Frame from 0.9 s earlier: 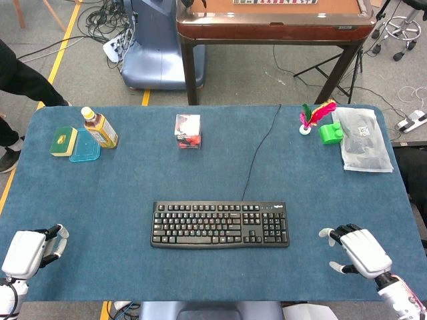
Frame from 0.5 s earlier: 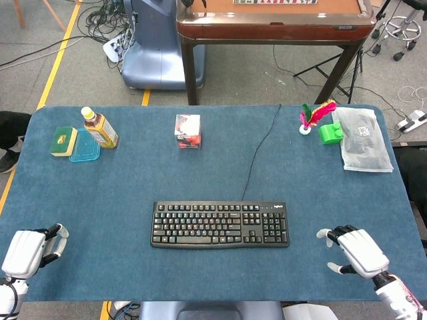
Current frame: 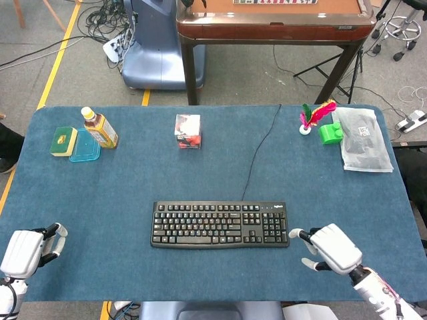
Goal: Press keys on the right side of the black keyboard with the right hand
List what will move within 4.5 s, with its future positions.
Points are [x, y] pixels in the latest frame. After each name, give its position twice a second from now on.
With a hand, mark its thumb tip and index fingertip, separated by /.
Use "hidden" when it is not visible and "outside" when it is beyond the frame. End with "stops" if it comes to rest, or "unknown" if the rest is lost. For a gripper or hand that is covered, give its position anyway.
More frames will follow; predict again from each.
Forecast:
right robot hand: [302, 260]/[290, 235] [270, 245]/[256, 235] [252, 242]/[237, 231] [243, 237]/[229, 227] [243, 233]/[231, 222] [245, 231]/[233, 219] [244, 231]/[233, 220] [249, 227]/[237, 216] [275, 226]/[264, 214] [298, 226]/[287, 215]

